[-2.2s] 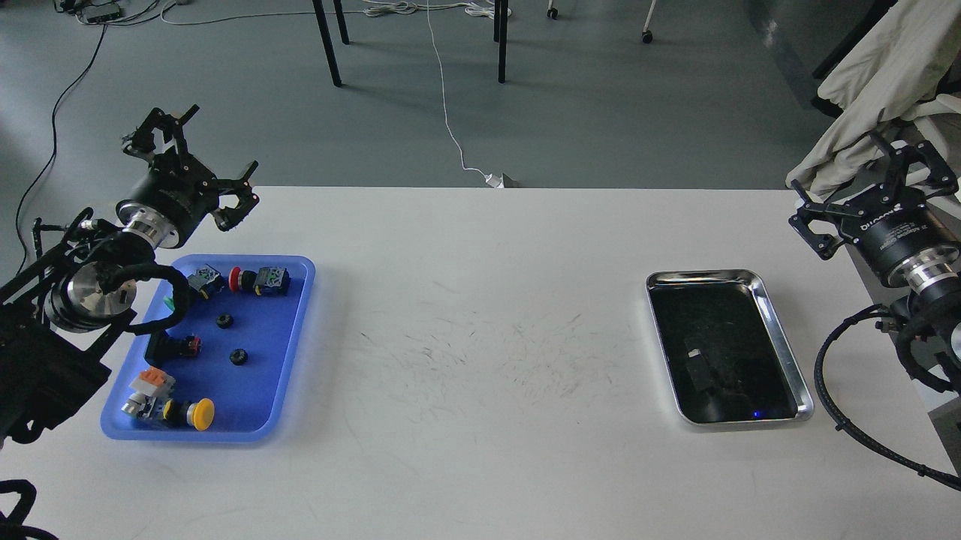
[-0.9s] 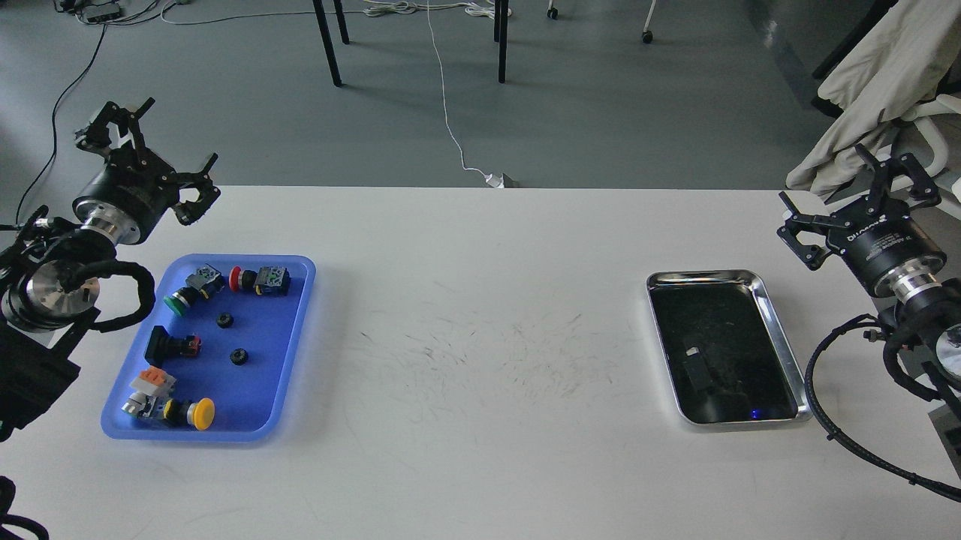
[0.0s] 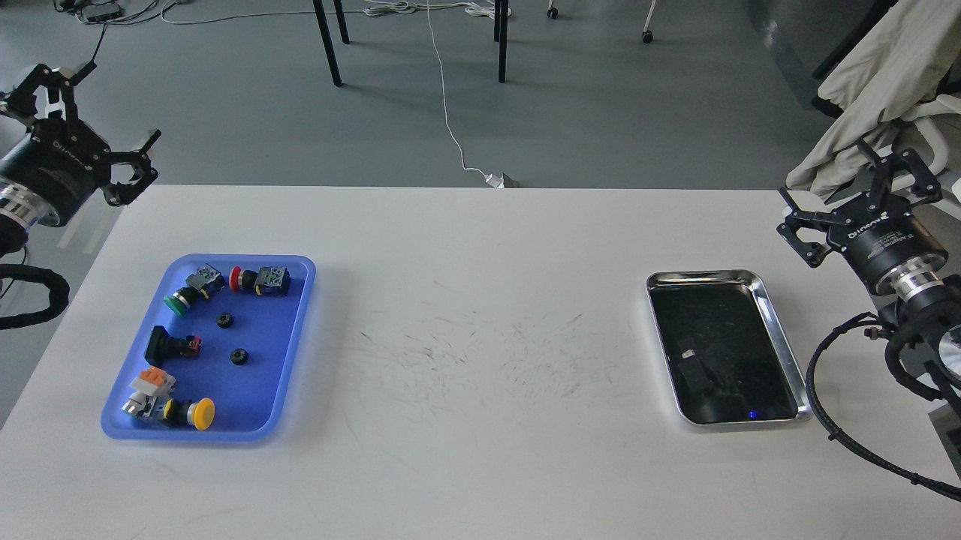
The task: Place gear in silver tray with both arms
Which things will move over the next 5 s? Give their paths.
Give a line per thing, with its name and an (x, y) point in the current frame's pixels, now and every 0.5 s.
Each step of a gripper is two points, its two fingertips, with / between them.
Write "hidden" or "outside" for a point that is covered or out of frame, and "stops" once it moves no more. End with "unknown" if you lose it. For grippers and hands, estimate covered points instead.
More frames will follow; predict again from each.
small black gear 1: (224, 320) (224, 320) (224, 320) hidden hidden (224, 320) (224, 320) (224, 320) (225, 319) (227, 309) (277, 280)
robot's left gripper: (86, 69)/(149, 130) (141, 80)/(170, 152) (208, 199)/(179, 236) (258, 290)/(207, 282) (258, 315)/(208, 302) (248, 323)/(200, 314) (247, 322)/(206, 315) (245, 319)/(215, 313) (234, 320)/(226, 318) (222, 308)/(217, 307) (267, 279)/(262, 277)
robot's right gripper: (858, 142)/(787, 186) (861, 136)/(790, 182) (860, 136)/(789, 183) (866, 134)/(795, 181) (865, 130)/(795, 178) (864, 131)/(794, 178) (866, 128)/(795, 175) (865, 129)/(795, 176) (865, 129)/(795, 176) (865, 128)/(795, 175) (870, 120)/(798, 168)

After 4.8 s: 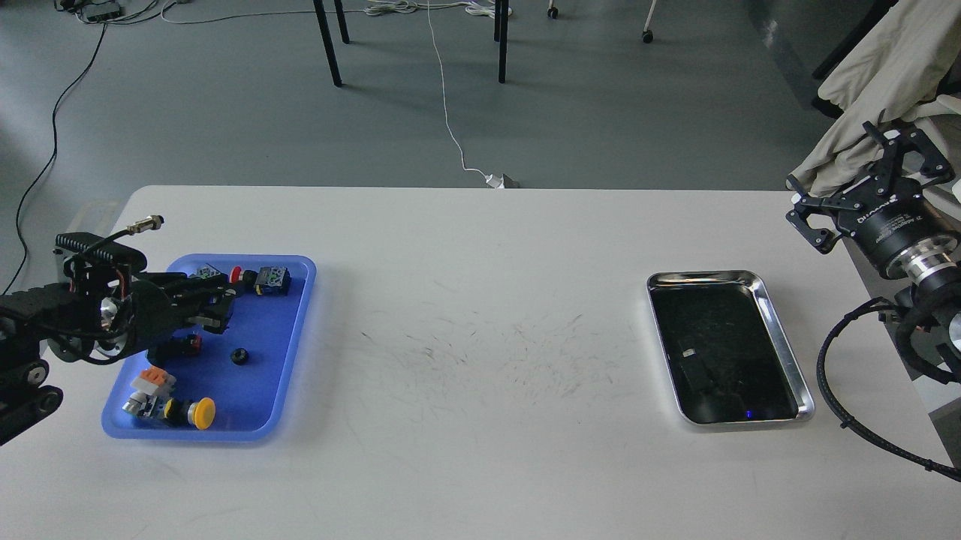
small black gear 1: (228, 288) (391, 263) (491, 295) (537, 326) (553, 341) (567, 367) (578, 373) stops
robot's left gripper: (238, 285)/(233, 283) (398, 251)/(393, 248) (551, 315)/(546, 312) (551, 331)/(547, 328) (560, 338)/(555, 334) (574, 368)/(563, 361) (595, 361)/(569, 350) (598, 325)/(551, 317) (562, 164)/(526, 201) (354, 85)/(352, 144) (279, 105)/(288, 165)
robot's right gripper: (867, 124)/(796, 172) (891, 116)/(819, 166) (944, 141)/(870, 189) (949, 145)/(875, 193) (950, 144)/(876, 192) (950, 144)/(875, 192) (950, 143)/(875, 191) (945, 124)/(869, 175) (873, 81)/(811, 149) (728, 82)/(722, 153) (636, 212)/(681, 239)

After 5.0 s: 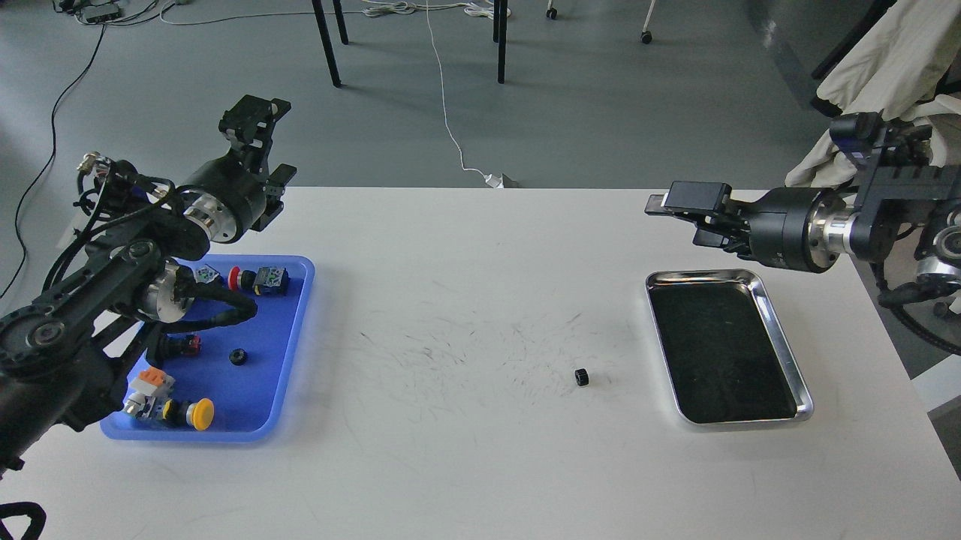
small black gear 1: (581, 376) (581, 376) (581, 376) (581, 376) (581, 376) (638, 346) (699, 313) (735, 295) (689, 306) (715, 324) (716, 327)
robot's right gripper: (643, 206)/(687, 235) (558, 316)/(610, 318) (559, 360)/(608, 354) (550, 379)/(588, 370) (574, 375)/(588, 371) (584, 376)/(585, 376) (667, 281)/(668, 281) (725, 291)/(726, 291) (679, 303)/(682, 306) (694, 282)/(732, 313) (694, 185)/(715, 232)

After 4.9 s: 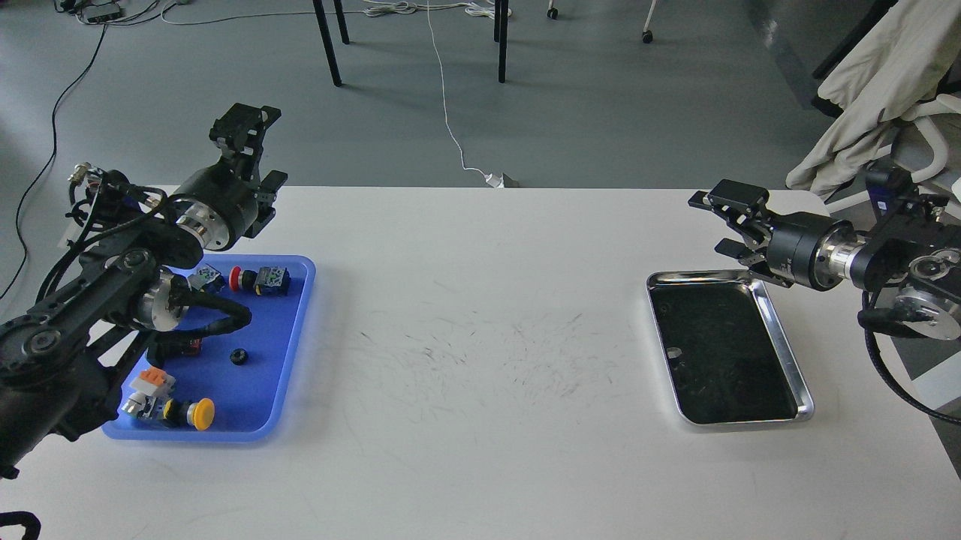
small black gear 2: (239, 357) (239, 357) (239, 357) (239, 357) hidden (239, 357) (239, 357) (239, 357) (238, 350) (281, 315) (391, 255)
robot's left gripper: (268, 112)/(279, 171) (258, 113)/(271, 172) (219, 118)/(246, 177) (219, 157)/(206, 209) (268, 297)/(218, 288) (278, 342)/(232, 322) (258, 351)/(215, 333) (257, 364)/(222, 349) (243, 358)/(236, 355) (256, 292)/(253, 291) (423, 261)/(420, 259)
robot's right gripper: (695, 199)/(719, 242) (772, 42)/(733, 113) (814, 111)/(750, 162) (809, 120)/(745, 169) (807, 120)/(744, 169) (804, 120)/(741, 170) (805, 121)/(742, 170) (806, 120)/(743, 169) (809, 117)/(745, 167) (815, 111)/(750, 162) (873, 99)/(804, 152)

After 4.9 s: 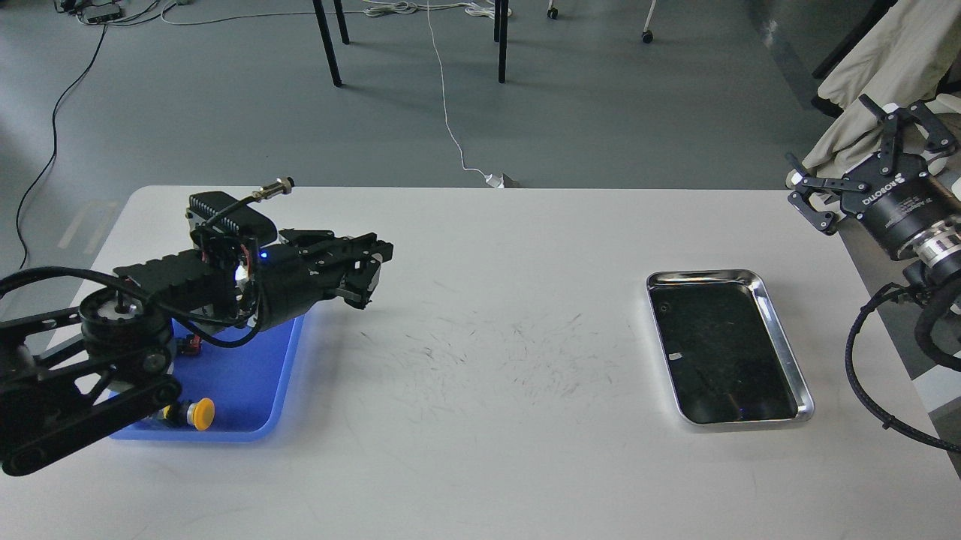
small black gear 2: (378, 247) (453, 289) (527, 331) (568, 363) (568, 369) stops
robot's left gripper: (381, 246)/(378, 244) (551, 328)/(548, 326) (588, 359)/(585, 357) (574, 367)/(570, 363) (588, 380)/(553, 354) (585, 271)/(532, 264) (377, 88)/(360, 138) (265, 76)/(282, 139) (251, 75)/(271, 139) stops
robot's right gripper: (861, 99)/(793, 152) (914, 126)/(845, 175) (913, 127)/(844, 177) (907, 127)/(838, 177) (914, 123)/(844, 172) (867, 95)/(803, 152) (663, 87)/(657, 153) (527, 281)/(578, 289) (532, 361)/(585, 355) (538, 376)/(589, 367) (538, 380)/(573, 371)

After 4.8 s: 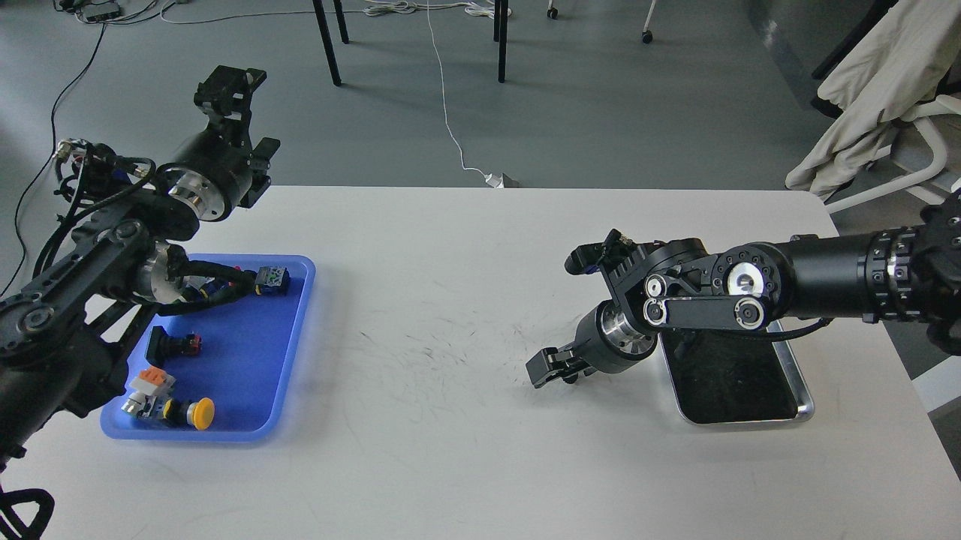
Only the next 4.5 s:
small black gear 2: (569, 375) (564, 378) (568, 362) (622, 316) (714, 317) (715, 343) (702, 345) stops
robot's left gripper: (253, 74)/(270, 137) (247, 70)/(265, 133) (246, 68)/(264, 132) (244, 68)/(263, 131) (250, 70)/(269, 133) (249, 69)/(267, 133) (251, 71)/(269, 134) (247, 69)/(264, 132) (219, 85)/(248, 146) (209, 78)/(250, 137)
robot's right gripper: (538, 379)/(581, 369) (551, 384)/(577, 377) (563, 382)/(569, 380) (601, 303)/(607, 302) (714, 329)/(720, 329) (715, 342)/(733, 342) (675, 333)/(721, 336) (702, 147)/(740, 184) outside/(783, 64) (813, 87)/(746, 139)

